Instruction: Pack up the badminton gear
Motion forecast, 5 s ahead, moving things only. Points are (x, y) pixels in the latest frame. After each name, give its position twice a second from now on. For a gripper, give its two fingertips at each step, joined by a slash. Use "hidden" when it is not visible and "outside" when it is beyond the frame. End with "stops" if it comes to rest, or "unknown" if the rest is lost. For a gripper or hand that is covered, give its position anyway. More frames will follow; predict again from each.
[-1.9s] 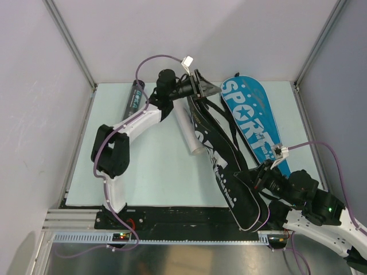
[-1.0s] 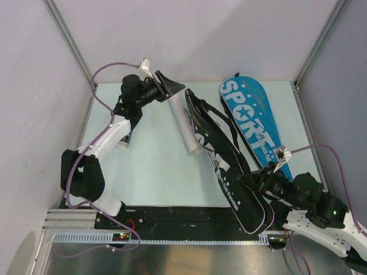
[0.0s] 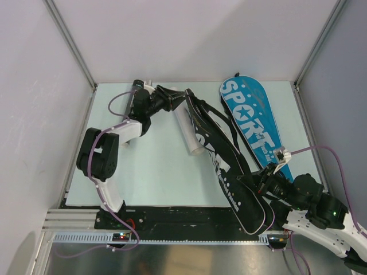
black racket bag: (229, 163) (229, 163) (229, 163) (229, 163) (229, 162) (230, 162) (230, 160) (230, 153) (232, 146) (233, 149) (231, 150)
robot's left gripper: (184, 97)/(185, 93) (186, 95)/(186, 91) (187, 97)/(187, 94) (187, 95)/(187, 93) (188, 94)/(188, 92) (189, 92)/(189, 92) (192, 93)/(192, 93) (200, 99)/(200, 99) (211, 116)/(211, 116) (187, 103)/(191, 103) (187, 103)/(192, 104)
robot's right gripper: (238, 176)/(238, 176) (238, 176)/(238, 176) (238, 176)/(238, 176) (237, 176)/(237, 176) (238, 176)/(238, 176) (238, 176)/(238, 176) (238, 174)/(238, 174) (236, 168)/(236, 168) (233, 159)/(233, 159) (236, 164)/(236, 164) (236, 169)/(236, 169)

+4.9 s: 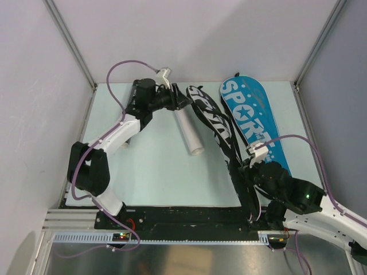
black racket bag: (231, 149) (231, 153) (231, 156) (231, 157) (232, 158) (231, 158) (231, 157) (230, 155) (230, 153) (231, 152) (232, 150)
robot's left gripper: (186, 100)/(191, 101) (185, 117)/(190, 119) (190, 112)/(195, 114) (192, 111)/(196, 112) (192, 108)/(196, 108) (195, 105)/(197, 105) (198, 101)/(198, 100) (198, 99)/(198, 99) (198, 99)/(198, 99) (197, 105)/(197, 105) (212, 120)/(212, 120)

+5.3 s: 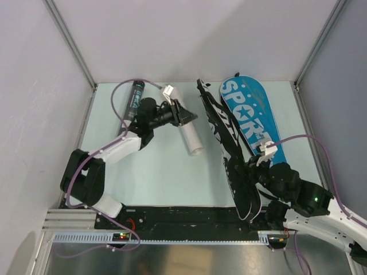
robot's left gripper: (194, 115)/(197, 116) (189, 104)/(194, 105) (192, 105)/(197, 105) (193, 104)/(196, 101) (195, 101)/(196, 98) (196, 104)/(196, 100) (198, 96)/(198, 93) (200, 97)/(199, 95) (201, 95)/(201, 94) (204, 98)/(204, 96) (194, 94)/(195, 93)
robot's right gripper: (237, 165)/(237, 165) (236, 167)/(236, 167) (236, 168)/(236, 168) (239, 170)/(239, 170) stops

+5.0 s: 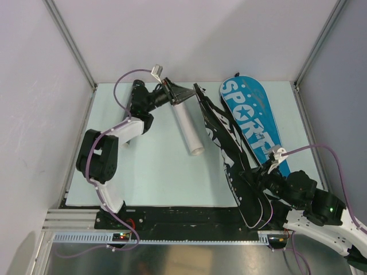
robot's left gripper: (195, 93)/(195, 92) (193, 105)/(194, 103) (197, 106)/(199, 103) (202, 105)/(203, 103) (204, 103)/(205, 101) (205, 102)/(206, 101) (207, 102)/(207, 102) (210, 106)/(210, 106) (222, 121)/(222, 121) (189, 108)/(195, 109) (190, 107)/(198, 112)
robot's right gripper: (241, 171)/(241, 171) (241, 171)/(241, 171) (241, 171)/(241, 171) (241, 171)/(241, 171) (241, 171)/(241, 171) (240, 171)/(240, 171) (240, 171)/(240, 171) (238, 168)/(238, 168) (236, 165)/(236, 165) (238, 166)/(238, 166) (239, 169)/(239, 169)

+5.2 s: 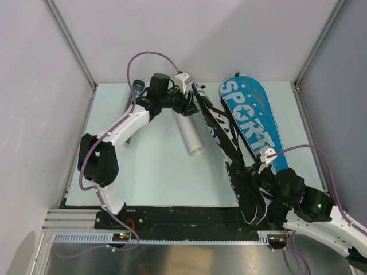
black racket bag: (232, 154) (232, 154) (232, 155) (232, 155) (232, 153) (232, 151) (232, 149) (226, 141) (196, 153) (193, 164) (192, 170)
robot's left gripper: (191, 105)/(199, 111) (190, 103)/(197, 110) (193, 104)/(198, 109) (195, 107)/(195, 107) (195, 109)/(195, 109) (209, 119)/(209, 119) (189, 108)/(192, 110) (148, 88)/(163, 85) (128, 117)/(141, 108) (120, 134)/(132, 121) (121, 142)/(132, 130)
robot's right gripper: (238, 170)/(238, 170) (237, 170)/(237, 170) (237, 171)/(237, 171) (238, 170)/(238, 170) (237, 169)/(237, 169) (237, 167)/(237, 167) (239, 164)/(239, 164) (237, 162)/(237, 162) (227, 178)/(227, 178) (225, 187)/(225, 187) (223, 187)/(223, 187)

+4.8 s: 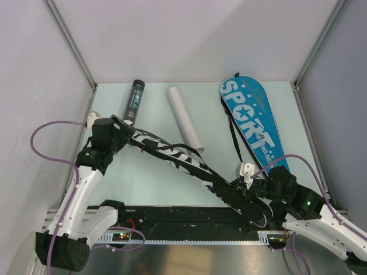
black racket bag: (192, 170) (190, 170) (189, 170) (189, 171) (189, 171) (189, 173) (188, 173) (191, 167) (194, 158) (197, 153) (198, 150)
black shuttlecock tube: (130, 113) (130, 113) (130, 113) (130, 113) (130, 113) (130, 113) (130, 113) (127, 113) (122, 113) (122, 113) (126, 113)
robot's left gripper: (122, 140)/(132, 128) (127, 142)/(133, 134) (131, 139)/(131, 139) (131, 142)/(131, 142) (130, 143)/(130, 143) (130, 143)/(130, 143) (129, 144)/(129, 144) (128, 145)/(128, 145) (130, 146)/(130, 146) (132, 148)/(132, 148) (130, 145)/(130, 145)
robot's right gripper: (223, 187)/(223, 187) (222, 187)/(222, 187) (225, 169)/(231, 162) (190, 158)/(195, 156) (160, 170)/(164, 166) (146, 169)/(153, 163) (140, 161)/(150, 154) (138, 155)/(148, 149) (150, 146)/(150, 146) (167, 148)/(167, 148) (217, 149)/(217, 149)

